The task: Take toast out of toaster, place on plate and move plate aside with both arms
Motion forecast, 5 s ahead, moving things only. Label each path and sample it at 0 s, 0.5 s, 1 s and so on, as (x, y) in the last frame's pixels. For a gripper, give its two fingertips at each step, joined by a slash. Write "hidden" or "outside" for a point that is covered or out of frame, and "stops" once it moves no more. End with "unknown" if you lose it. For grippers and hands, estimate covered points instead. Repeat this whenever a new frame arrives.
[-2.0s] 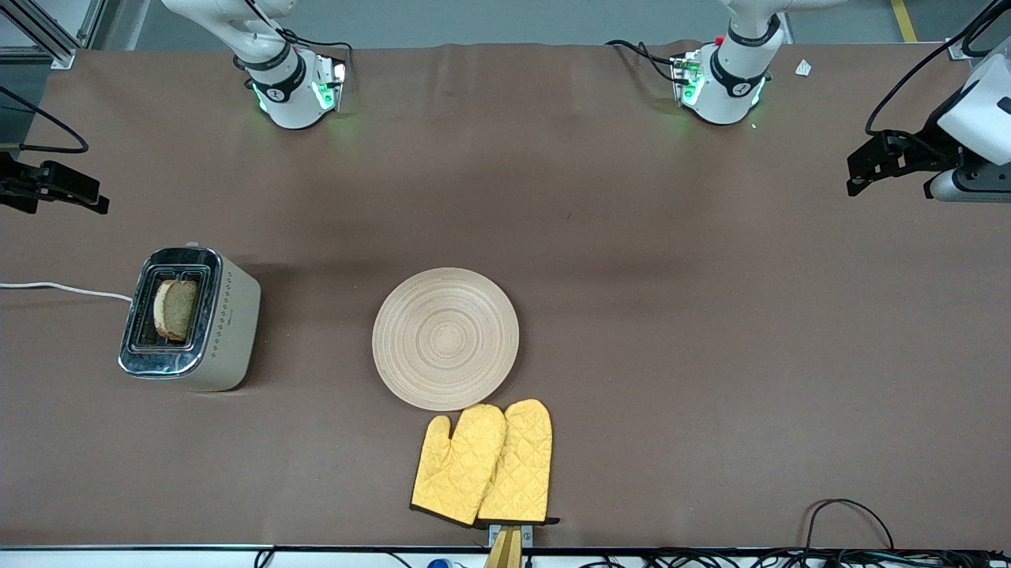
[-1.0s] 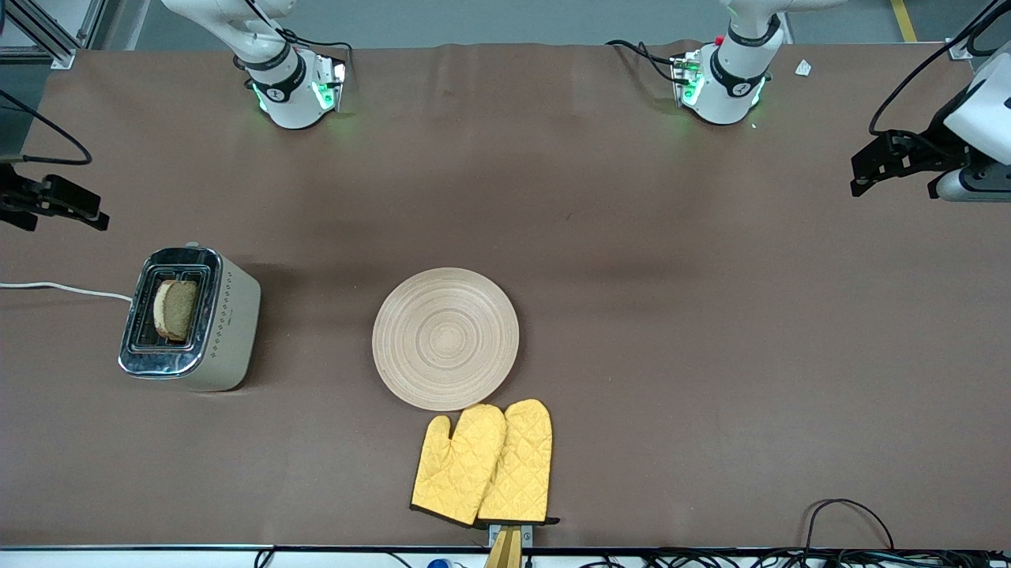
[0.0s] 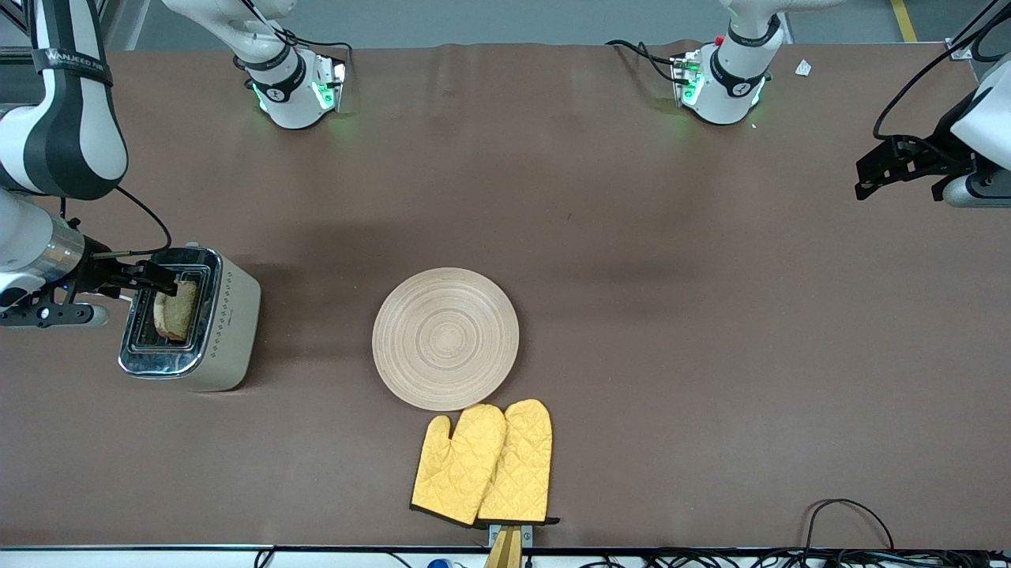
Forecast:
slice of toast: (177, 311) (177, 311) (178, 306) (178, 301) (239, 305) (324, 312) (410, 320) (452, 330) (433, 333) (426, 334) (419, 334)
robot's left gripper: (860, 194)/(930, 196) (860, 195)/(930, 196) (858, 195)/(928, 196) (854, 194)/(924, 196) (855, 194)/(925, 196) (856, 195)/(926, 197) (853, 194)/(923, 197) (852, 194)/(921, 197) (847, 195)/(916, 198) (823, 201)/(884, 208) (783, 219)/(830, 230)
robot's right gripper: (122, 295)/(174, 293) (137, 313)/(176, 311) (157, 315)/(166, 314) (164, 305)/(167, 305) (158, 282)/(161, 281) (260, 306)/(263, 306) (383, 318)/(386, 317) (428, 330)/(431, 330) (402, 335)/(405, 335) (381, 336)/(390, 337) (327, 336)/(362, 337)

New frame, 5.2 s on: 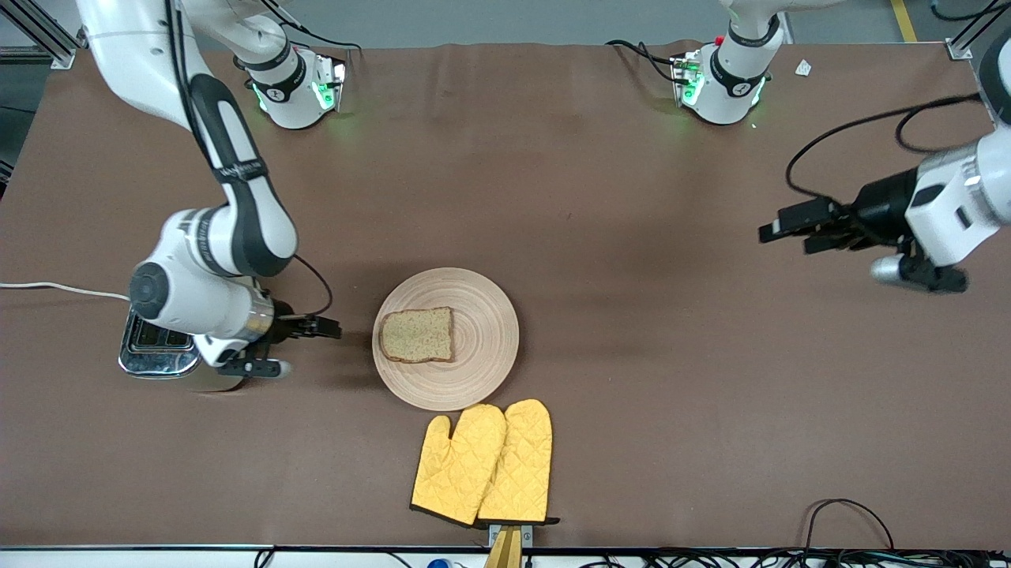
slice of toast: (417, 334) (417, 334) (417, 334) (417, 334) (417, 334) (417, 334) (417, 334) (417, 334) (420, 332) (430, 358) (481, 388)
round wooden plate: (445, 339) (445, 339) (445, 339) (445, 339) (445, 339) (445, 339) (445, 339) (445, 339) (446, 341) (458, 368) (513, 400)
robot's left gripper: (761, 236)/(802, 247) (705, 286)/(730, 303) (642, 312)/(654, 332) (557, 326)/(567, 342) (531, 324)/(542, 335) (518, 321)/(529, 328) (510, 322)/(520, 328) (501, 325)/(509, 330) (504, 331)/(506, 332) (514, 352)/(515, 353) (584, 390)/(585, 391)
robot's right gripper: (301, 335)/(339, 335) (187, 318)/(235, 318) (86, 272)/(144, 271) (34, 241)/(101, 241) (29, 231)/(99, 227) (14, 205)/(87, 200) (13, 193)/(84, 191) (14, 193)/(85, 192) (7, 194)/(78, 191) stops

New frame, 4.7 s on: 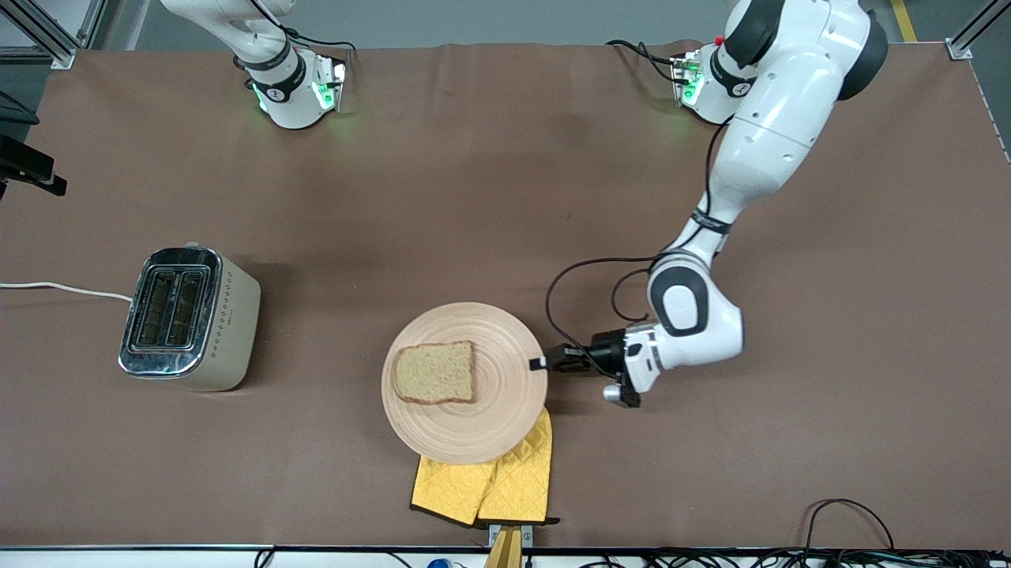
slice of toast: (434, 372) (505, 397) (592, 390) (653, 376) (690, 360) (718, 352) (732, 347) stops
round wooden plate: (464, 382) (539, 409) (628, 403) (689, 388) (725, 372) (752, 362) (765, 355) (757, 352) stops
robot's left gripper: (529, 366)/(531, 367) (612, 391)/(614, 392) (704, 388)/(705, 389) (765, 372)/(765, 373) (792, 355)/(792, 356) (819, 348)/(819, 349) (824, 338)/(824, 339) (812, 336)/(812, 337) (841, 341)/(845, 349) (896, 343)/(923, 353) (866, 313)/(920, 315)

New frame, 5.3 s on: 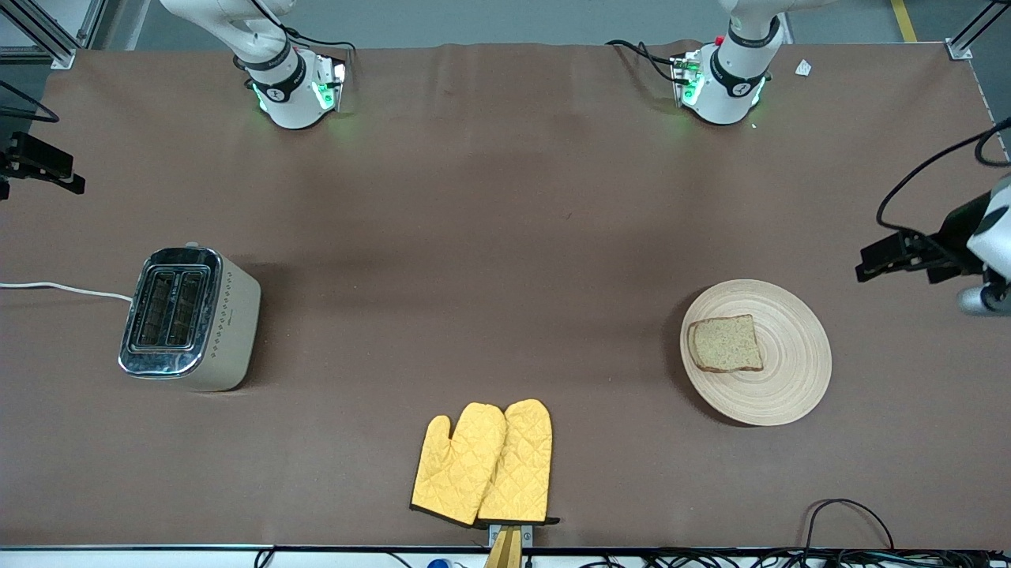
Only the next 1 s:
robot's left gripper: (862, 275)/(928, 277) (902, 207)/(973, 203) (893, 184)/(962, 180)

